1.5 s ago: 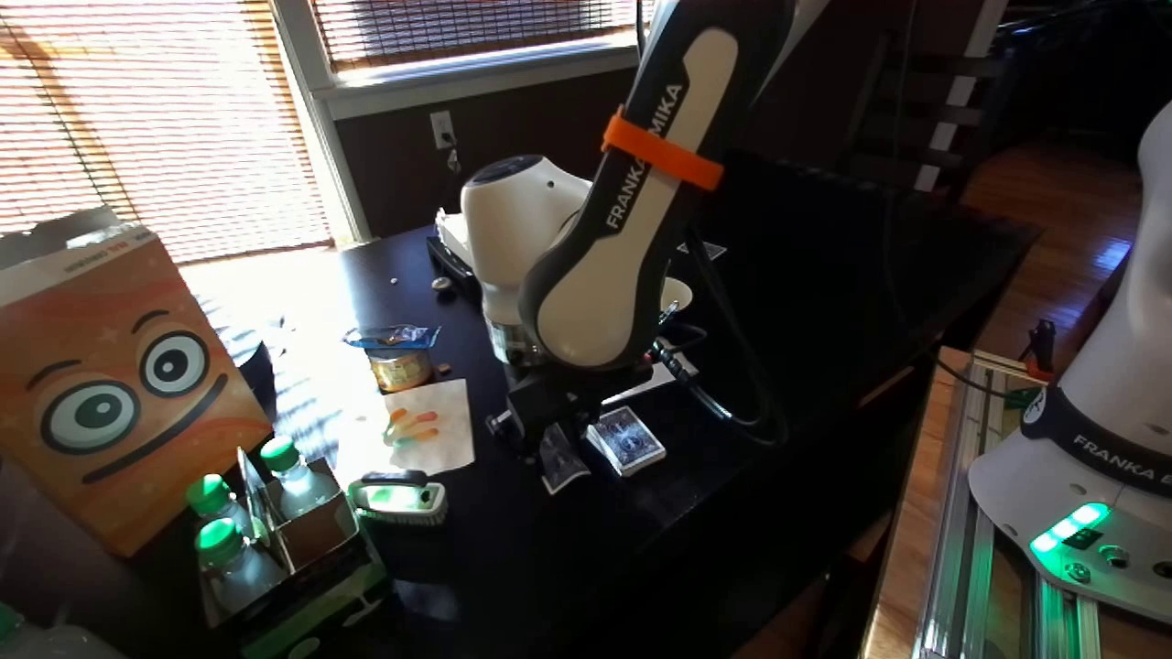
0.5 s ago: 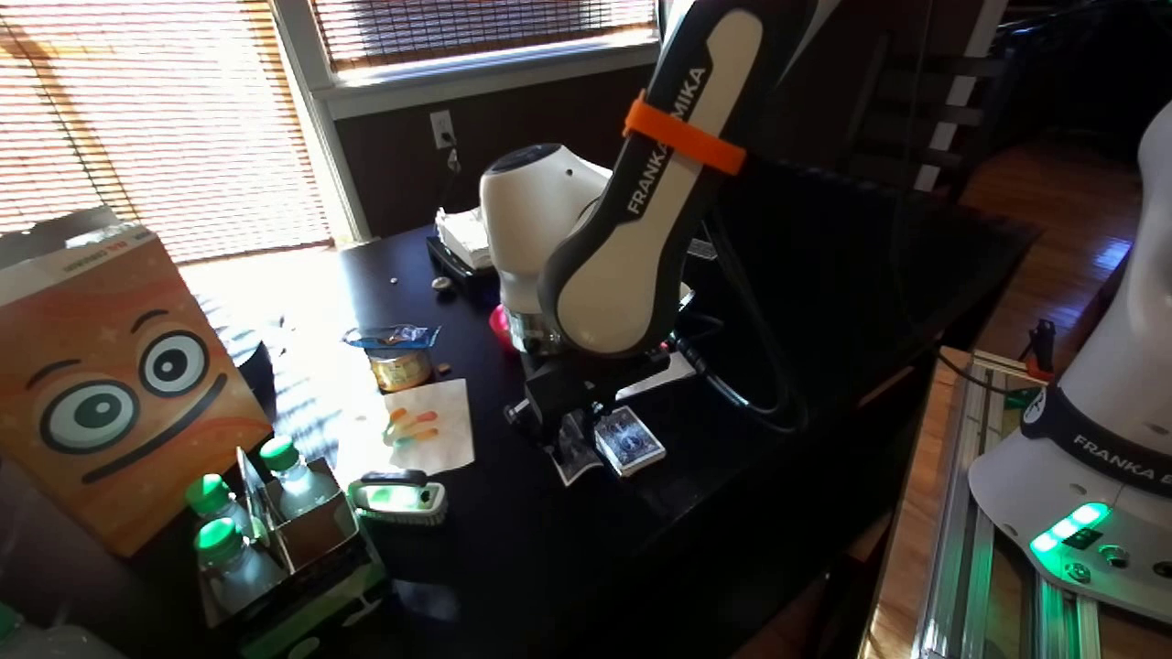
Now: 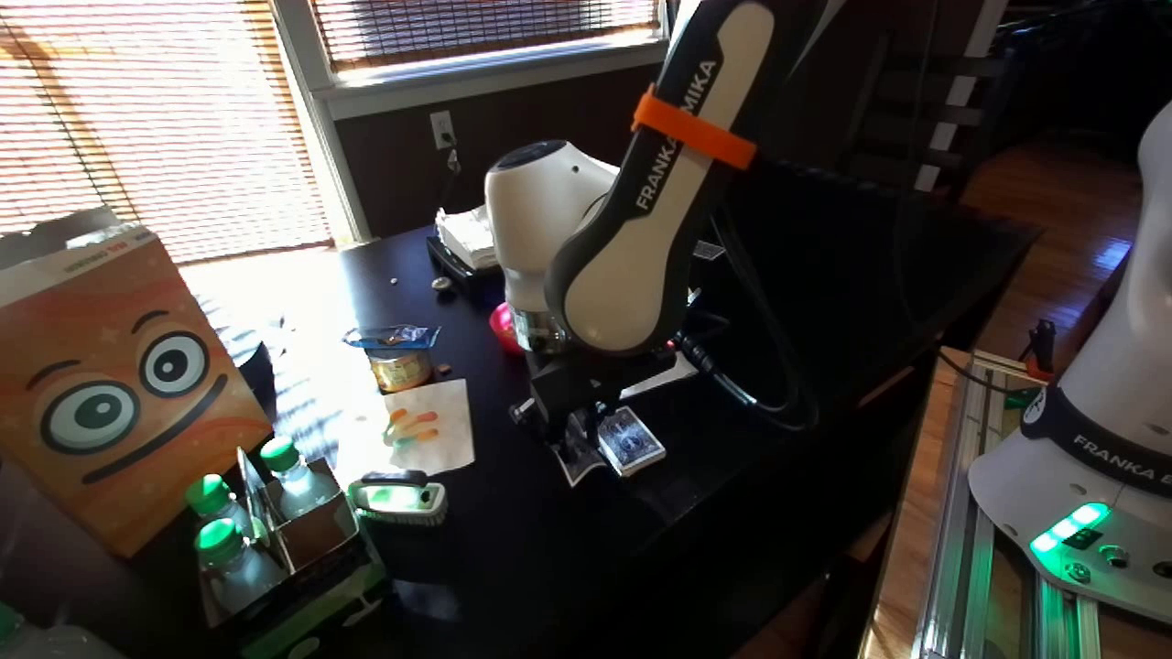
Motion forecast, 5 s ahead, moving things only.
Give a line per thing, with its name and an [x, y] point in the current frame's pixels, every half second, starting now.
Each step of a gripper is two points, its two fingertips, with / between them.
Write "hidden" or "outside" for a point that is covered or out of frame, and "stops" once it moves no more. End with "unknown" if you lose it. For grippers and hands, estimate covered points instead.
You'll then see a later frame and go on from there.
blue-backed playing card: [579, 450] [587, 450] [595, 450] [605, 444] [609, 438] [618, 438] [627, 440] stops
deck of playing cards: [626, 441] [626, 441] [626, 441] [626, 441] [627, 441] [638, 440] [648, 439] stops
gripper: [590, 442]/[564, 455] [596, 440]/[571, 453] [605, 441]/[584, 452] [615, 438]/[597, 447] [620, 426]/[598, 436] [631, 429]/[612, 438] [649, 431]/[620, 445] [663, 420]/[606, 446] [661, 419]/[601, 446] stops

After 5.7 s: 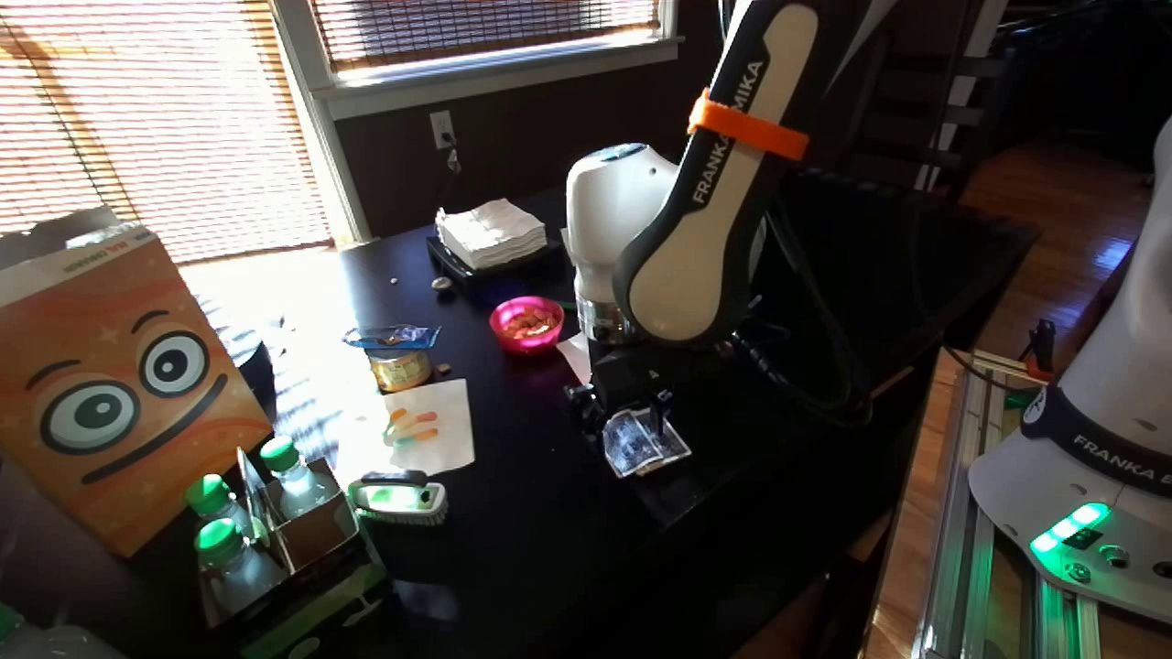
blue-backed playing card: [630, 443] [627, 443] [625, 443] [624, 442] [620, 439] [616, 437] [609, 436] [602, 436] [603, 434] [611, 426] [618, 422]
gripper: [652, 429]/[600, 448] [646, 431]/[602, 447] [643, 432]/[602, 446] [640, 431]/[603, 444] [634, 431]/[605, 440] [633, 427]/[603, 437] [625, 419]/[602, 427] [616, 420]/[605, 423] [608, 420]/[607, 420] [608, 402]/[607, 402] [620, 400]/[620, 400]

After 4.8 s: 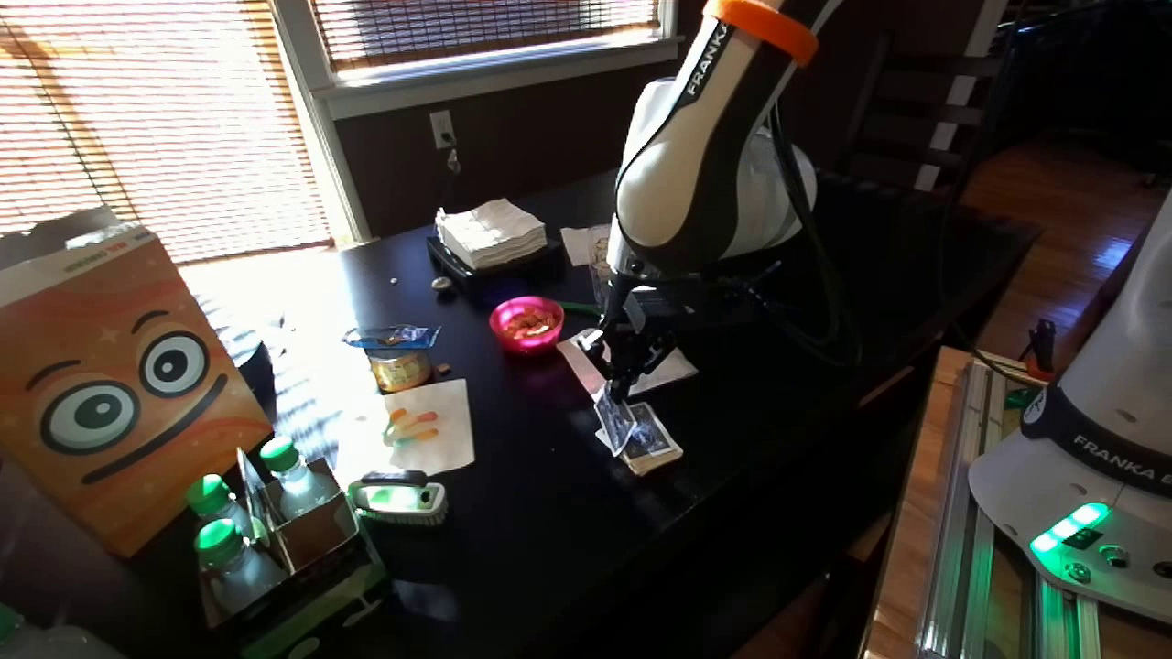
blue-backed playing card: [615, 421] [613, 432] [599, 436] [599, 436] [599, 436] [599, 436] [596, 436] [592, 437] [591, 436] [597, 429] [604, 421]
gripper: [616, 398]/[615, 399] [638, 405]/[623, 408] [662, 406]/[617, 415] [656, 425]/[592, 440] [646, 415]/[582, 437] [624, 414]/[562, 440] [620, 420]/[560, 448] [612, 427]/[562, 451] [599, 433]/[568, 448] [602, 429]/[573, 443] [611, 419]/[589, 430]

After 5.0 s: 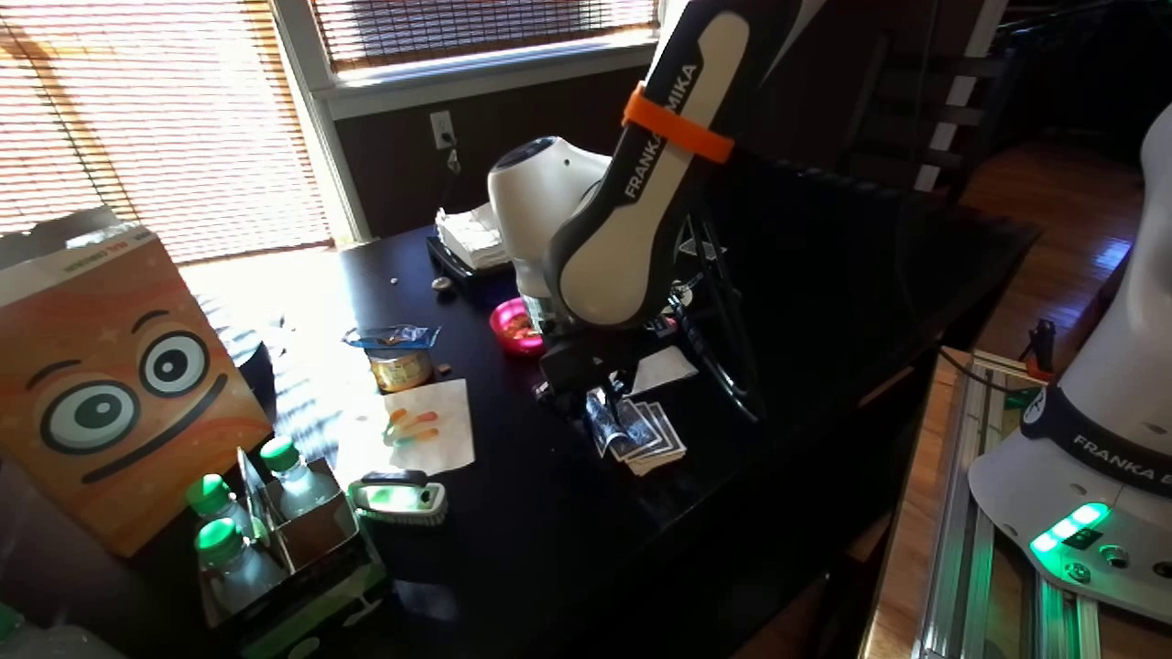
blue-backed playing card: [604, 421] [627, 418] [643, 427] [643, 430] [646, 430] [646, 430] [652, 427] stops
deck of playing cards: [646, 438] [649, 437] [661, 436] [661, 436] [661, 436] [662, 435] [669, 434] stops
gripper: [611, 419]/[589, 430] [627, 418]/[607, 428] [654, 420]/[620, 437] [678, 413]/[618, 441] [682, 418]/[621, 441] [681, 419]/[618, 438] [693, 421]/[629, 435] [694, 420]/[629, 428] [705, 429]/[638, 430] [709, 432]/[642, 431] [696, 435]/[648, 434]

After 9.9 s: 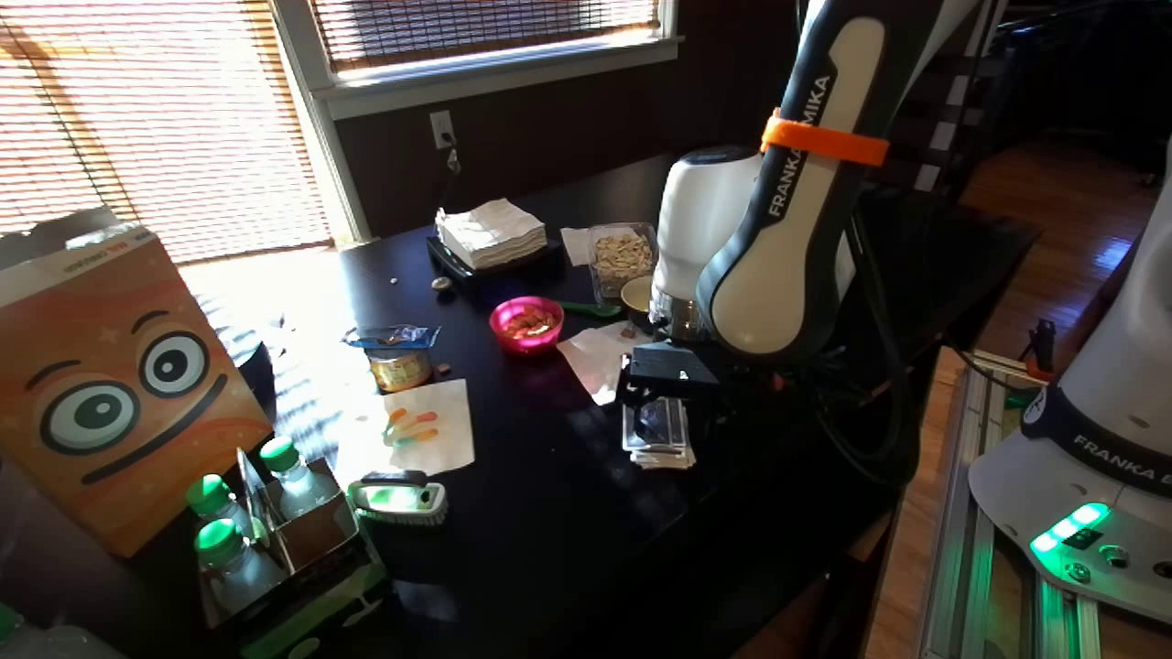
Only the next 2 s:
gripper: [703, 432]/[636, 425] [703, 432]/[637, 425] [698, 413]/[633, 407] [703, 400]/[631, 400] [708, 376]/[629, 378]

